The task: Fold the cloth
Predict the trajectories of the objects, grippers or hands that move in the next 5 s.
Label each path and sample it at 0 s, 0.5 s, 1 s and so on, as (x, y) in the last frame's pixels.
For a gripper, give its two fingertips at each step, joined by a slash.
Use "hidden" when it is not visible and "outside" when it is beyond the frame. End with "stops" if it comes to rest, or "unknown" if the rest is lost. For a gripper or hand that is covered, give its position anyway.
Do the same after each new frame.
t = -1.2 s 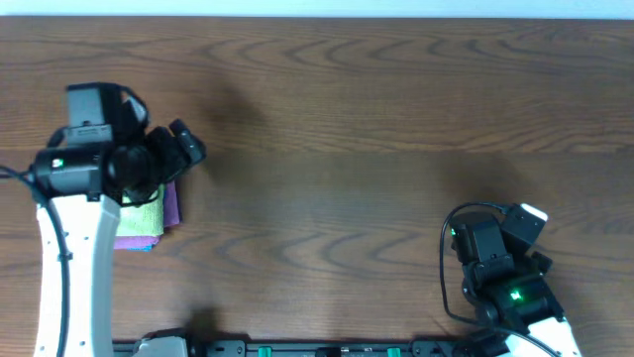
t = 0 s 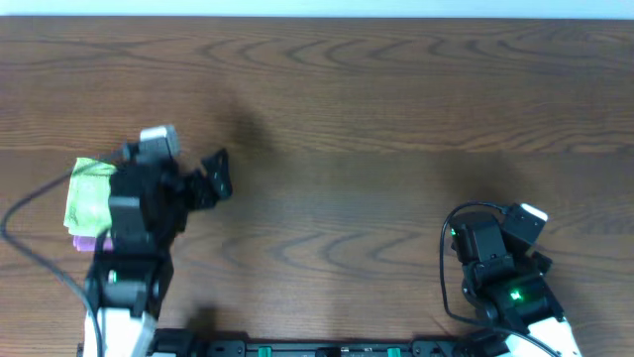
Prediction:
robot's left gripper: (175, 166)/(222, 156) (170, 211)/(220, 213) (163, 241)/(214, 246) (160, 255)/(210, 257) stops
robot's right gripper: (480, 224)/(531, 252) (480, 224)/(531, 252) (480, 225)/(531, 252) (480, 224)/(531, 252) (480, 224)/(531, 252) (480, 224)/(531, 252) (480, 224)/(531, 252) (481, 228)/(532, 255) (463, 230)/(513, 247) (455, 242)/(507, 249) (456, 242)/(509, 247)

